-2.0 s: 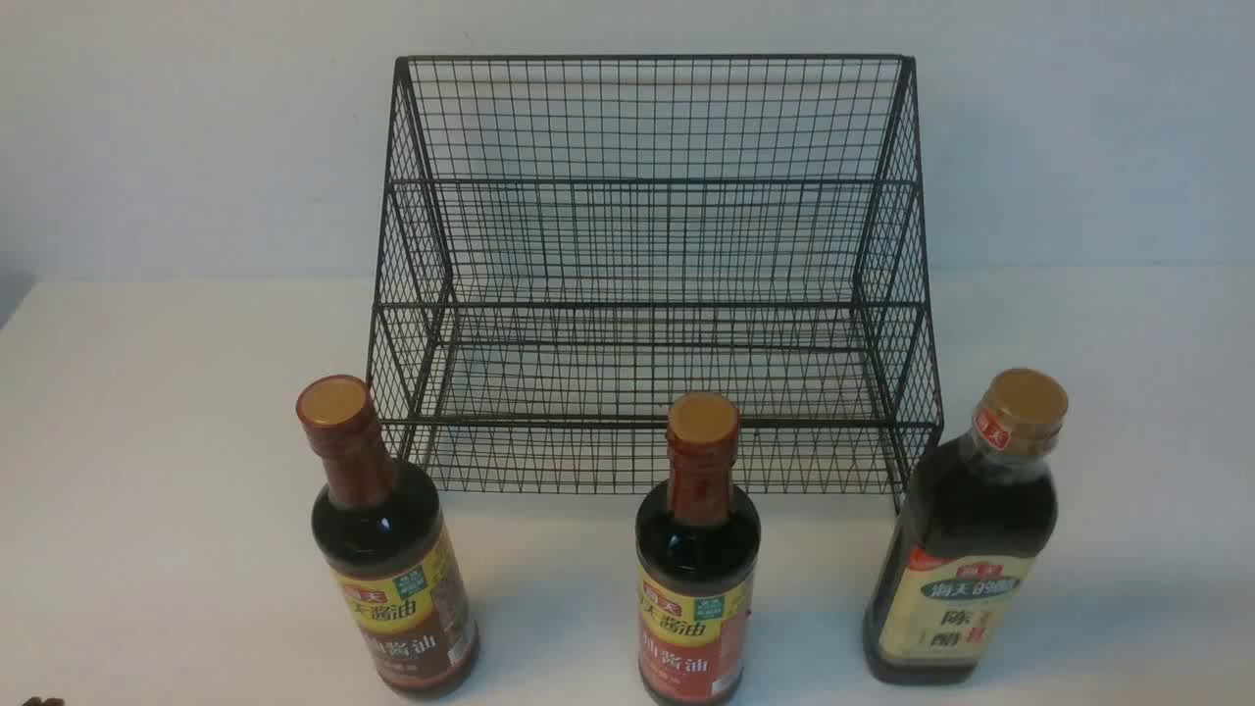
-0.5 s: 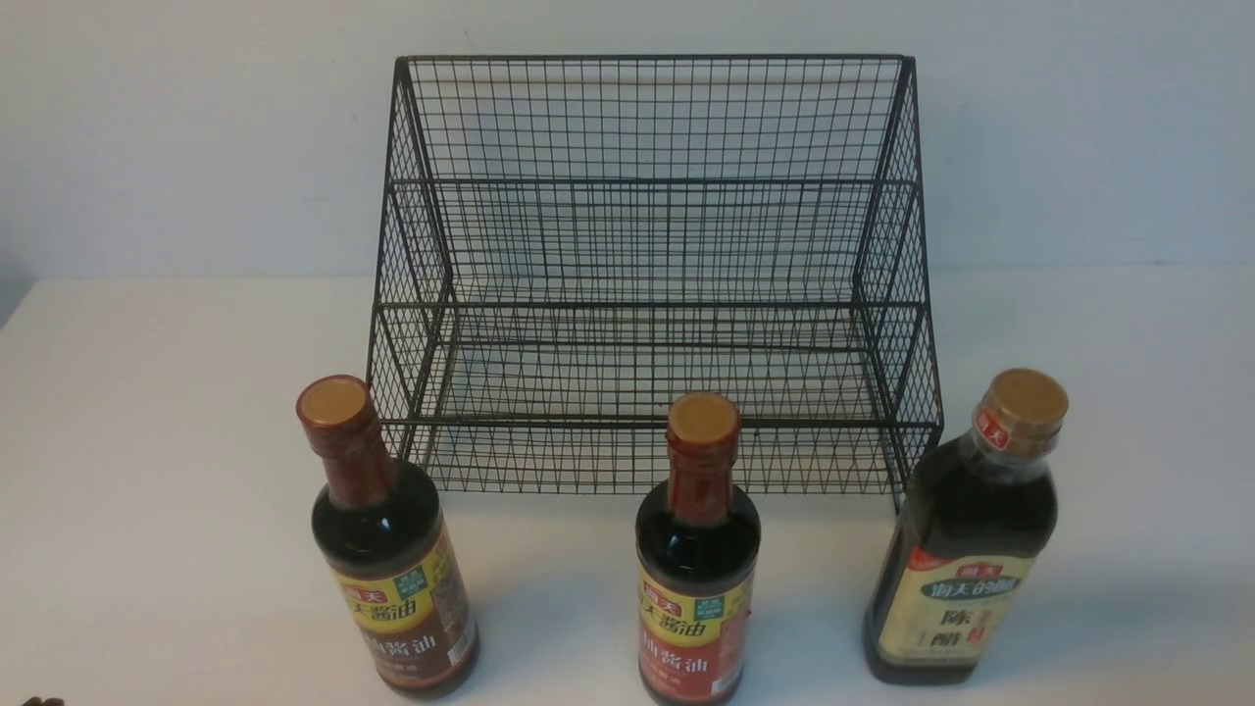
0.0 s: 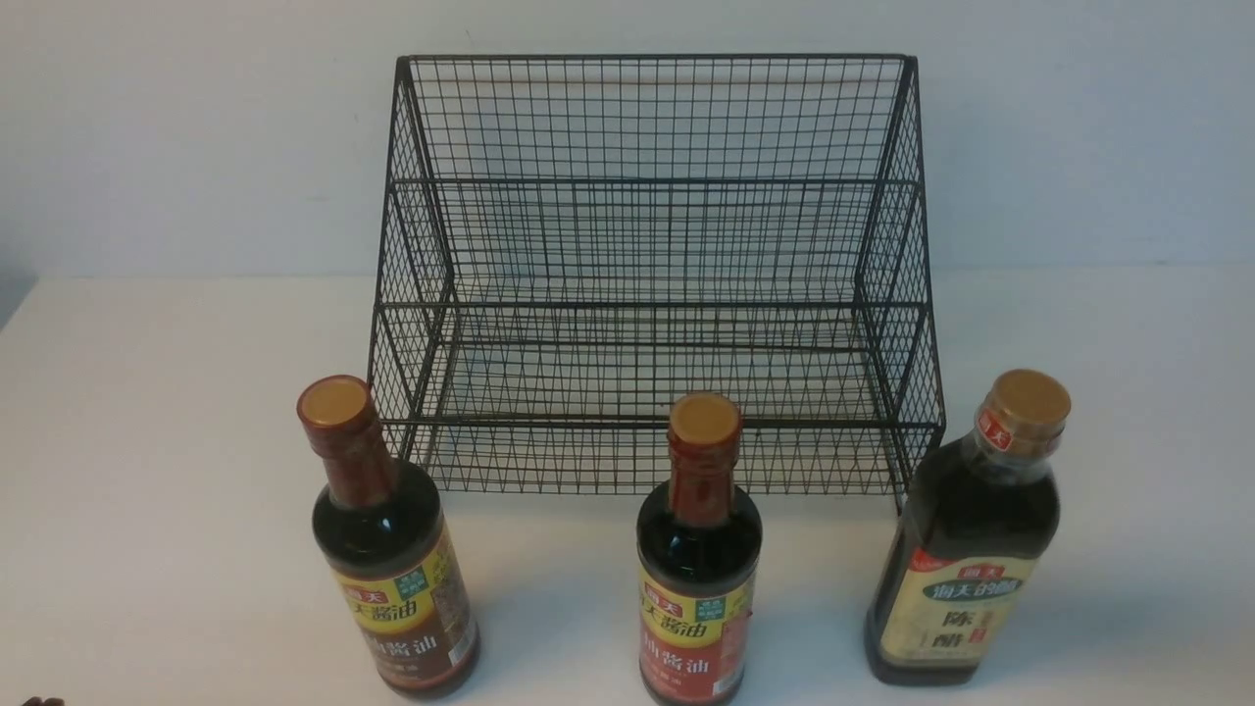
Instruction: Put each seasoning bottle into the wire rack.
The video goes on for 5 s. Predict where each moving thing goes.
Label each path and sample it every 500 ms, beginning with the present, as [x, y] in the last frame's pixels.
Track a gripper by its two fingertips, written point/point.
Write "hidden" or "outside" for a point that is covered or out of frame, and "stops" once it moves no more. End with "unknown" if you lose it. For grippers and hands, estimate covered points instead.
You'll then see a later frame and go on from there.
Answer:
soy sauce bottle with red label: [696, 567] [696, 567] [696, 567] [696, 567] [701, 564] [732, 494] [783, 256] [824, 283] [866, 309] [888, 330] [885, 333]
left gripper: [57, 700]/[37, 698] [57, 700]/[37, 698] [57, 700]/[37, 698] [57, 700]/[37, 698] [57, 700]/[37, 698] [57, 700]/[38, 698] [63, 700]/[44, 698] [86, 698]/[67, 697] [109, 697]/[91, 696] [160, 694]/[143, 688] [173, 659]/[143, 644]
right gripper: outside outside outside [729, 473]/[776, 458] [666, 471]/[762, 467] [712, 387]/[786, 384] [760, 132]/[830, 131] [805, 146]/[871, 140] [851, 159]/[911, 149] [882, 181]/[944, 169] [887, 169]/[967, 153]

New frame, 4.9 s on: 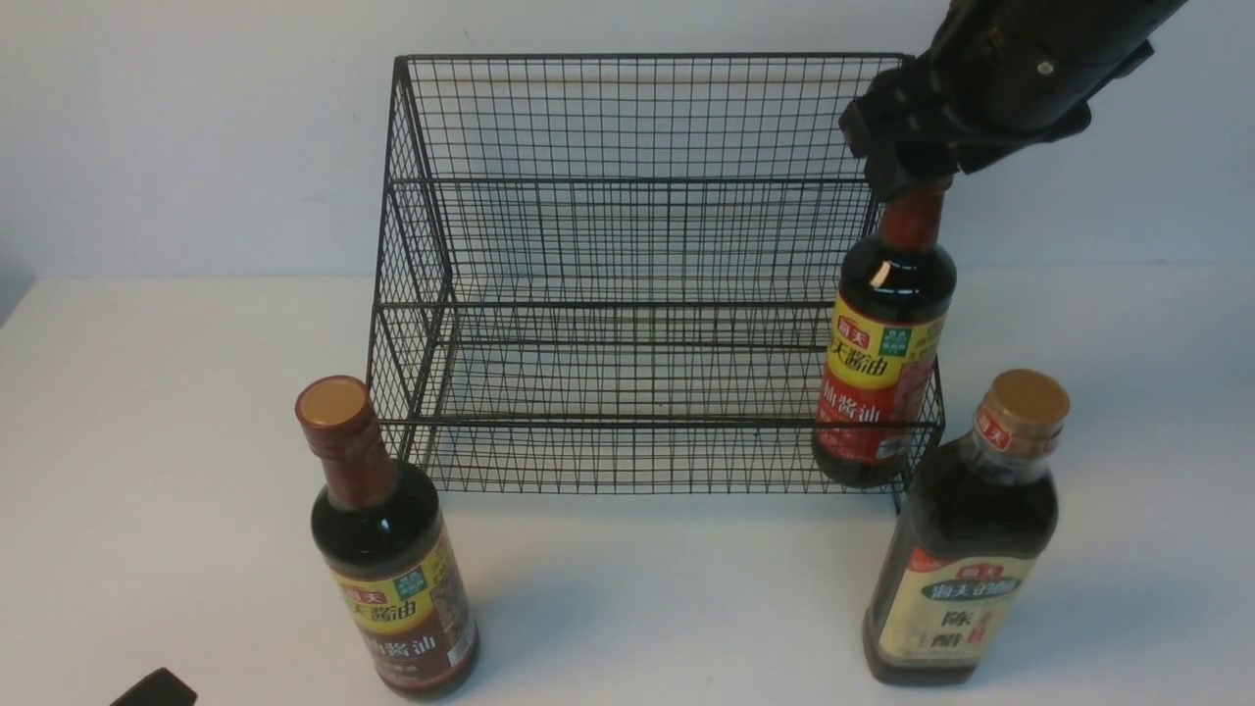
soy sauce bottle with brown label: [390, 553] [390, 553] [390, 553] [390, 553] [405, 567] [411, 378] [422, 249] [431, 256] [428, 263] [460, 312] [466, 331]
left gripper: [186, 686]/[165, 673] [120, 549]/[57, 529] [331, 443]/[214, 400] [395, 442]/[305, 391] [435, 444]/[377, 394] [433, 208]/[392, 174] [451, 68]/[411, 39] [463, 87]/[424, 56] [461, 98]/[422, 68] [481, 158]/[444, 133] [483, 184]/[444, 158]
right gripper: [882, 182]/[947, 169] [904, 114]/[1045, 90] outside outside outside outside outside outside outside outside outside

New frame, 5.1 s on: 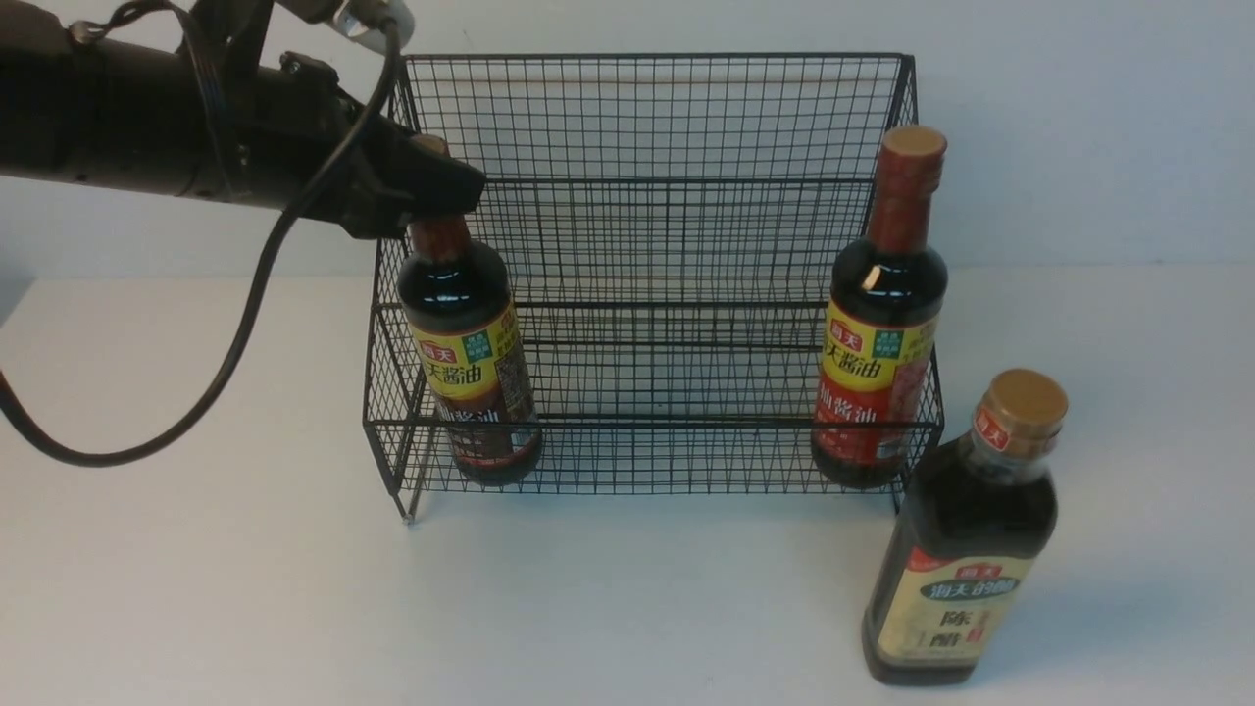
left gripper: [482, 186]/[443, 161] [493, 181]/[450, 155] [504, 176]/[457, 149] [444, 108]/[383, 59] [419, 119]/[385, 84] [416, 142]/[403, 123] [397, 167]/[386, 147] [283, 227]/[275, 208] outside outside [53, 670]/[31, 660]

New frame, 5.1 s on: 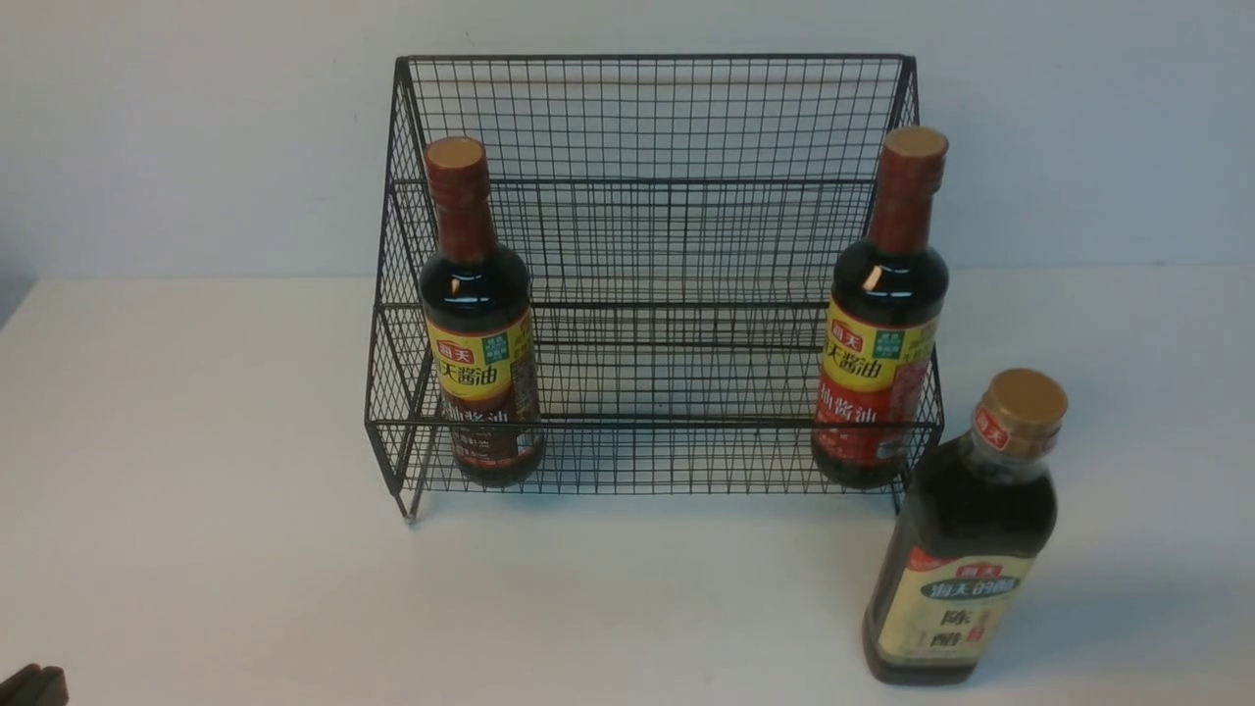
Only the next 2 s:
left gripper: [59, 677]/[37, 669] [52, 693]/[30, 690] stops

